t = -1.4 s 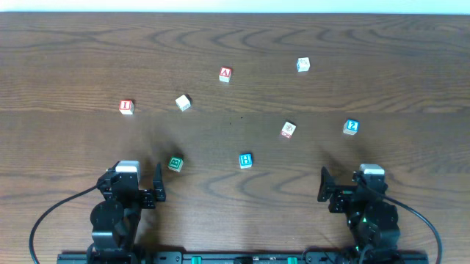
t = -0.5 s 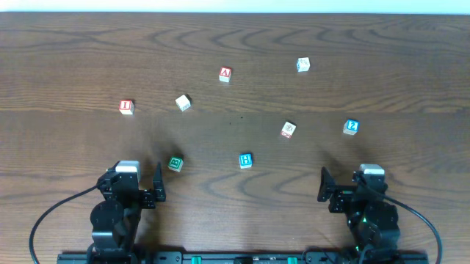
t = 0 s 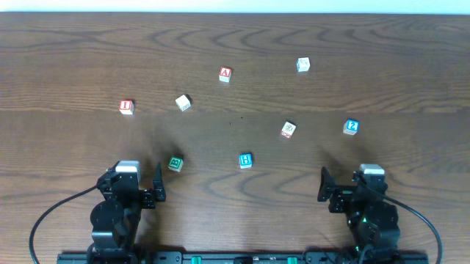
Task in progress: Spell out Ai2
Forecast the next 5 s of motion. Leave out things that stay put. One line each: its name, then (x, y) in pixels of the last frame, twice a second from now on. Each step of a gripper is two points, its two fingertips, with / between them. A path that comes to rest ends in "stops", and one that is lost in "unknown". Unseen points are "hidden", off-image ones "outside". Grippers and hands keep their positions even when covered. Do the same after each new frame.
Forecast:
robot's left gripper: (121, 162)/(159, 165) (121, 162)/(159, 165) (121, 162)/(159, 165) (105, 158)/(143, 154) (79, 129)/(119, 122) (76, 92)/(113, 90) (100, 90)/(131, 92) (111, 97)/(140, 100) (110, 94)/(140, 97) (116, 100)/(144, 103) (119, 101)/(136, 103)

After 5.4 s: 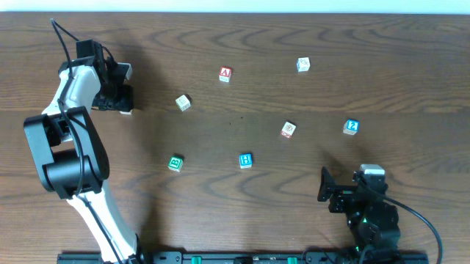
red letter I block: (126, 107) (125, 106) hidden hidden (242, 96) hidden hidden hidden hidden hidden hidden
robot's left gripper: (119, 102)/(130, 104) (120, 103)/(128, 103) (124, 67)/(132, 66) (231, 60)/(239, 63) (243, 89)/(251, 91) (237, 94)/(246, 96) (238, 104)/(247, 105) (240, 112)/(249, 113) (238, 114)/(247, 114) (234, 114)/(251, 114) (237, 112)/(251, 112)

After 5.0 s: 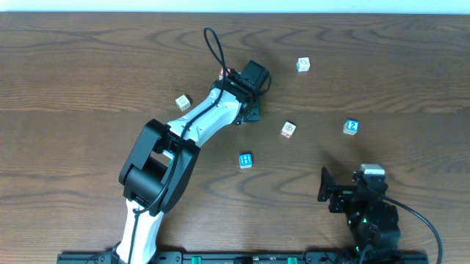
robot's left gripper: (237, 112)/(251, 112) (239, 111)/(252, 113) (238, 110)/(254, 112) (221, 73)/(243, 77) (212, 56)/(241, 63) (215, 42)/(245, 57) (217, 60)/(244, 73) (212, 64)/(236, 74) (218, 68)/(233, 74) (221, 69)/(229, 73) (214, 75)/(222, 77)

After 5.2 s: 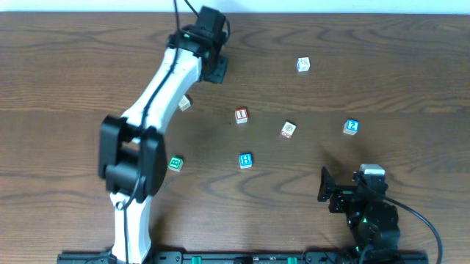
robot's left gripper: (206, 68)/(215, 70) (202, 92)/(211, 94) (221, 114)/(229, 115) (223, 112)/(231, 112) (225, 115)/(233, 115) (227, 112)/(235, 113) (222, 113)/(239, 114) (224, 108)/(240, 110) (223, 82)/(239, 85) (203, 62)/(224, 66) (196, 70)/(217, 74)

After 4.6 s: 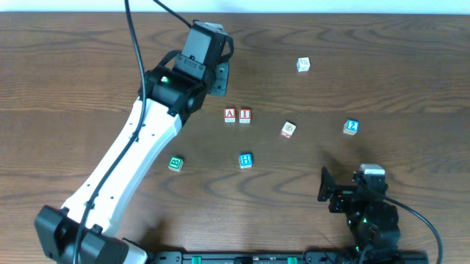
robot's left gripper: (200, 65)/(221, 69) (196, 68)/(218, 72) (166, 58)/(190, 59) (144, 53)/(169, 53) (148, 55)/(173, 55) (149, 52)/(174, 53) (149, 52)/(174, 52) (149, 52)/(174, 52) (145, 53)/(170, 54) (132, 66)/(154, 65) (134, 67)/(156, 66)
robot's right gripper: (324, 169)/(361, 170) (328, 160)/(363, 165) (349, 140)/(379, 154) (338, 114)/(372, 126) (340, 122)/(374, 131) (339, 122)/(368, 129) (345, 122)/(359, 124) (348, 122)/(357, 123) (339, 101)/(347, 102) (272, 90)/(280, 90) (256, 103)/(264, 102)

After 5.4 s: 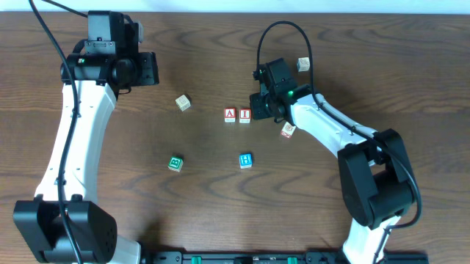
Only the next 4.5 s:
robot's right gripper: (255, 107)/(262, 105) (255, 107)/(262, 106) (253, 107)/(264, 106) (251, 105)/(263, 103) (253, 99)/(265, 96) (256, 96)/(264, 93) (246, 93)/(246, 93) (245, 96)/(245, 96) (248, 106)/(248, 106) (248, 106)/(248, 106)

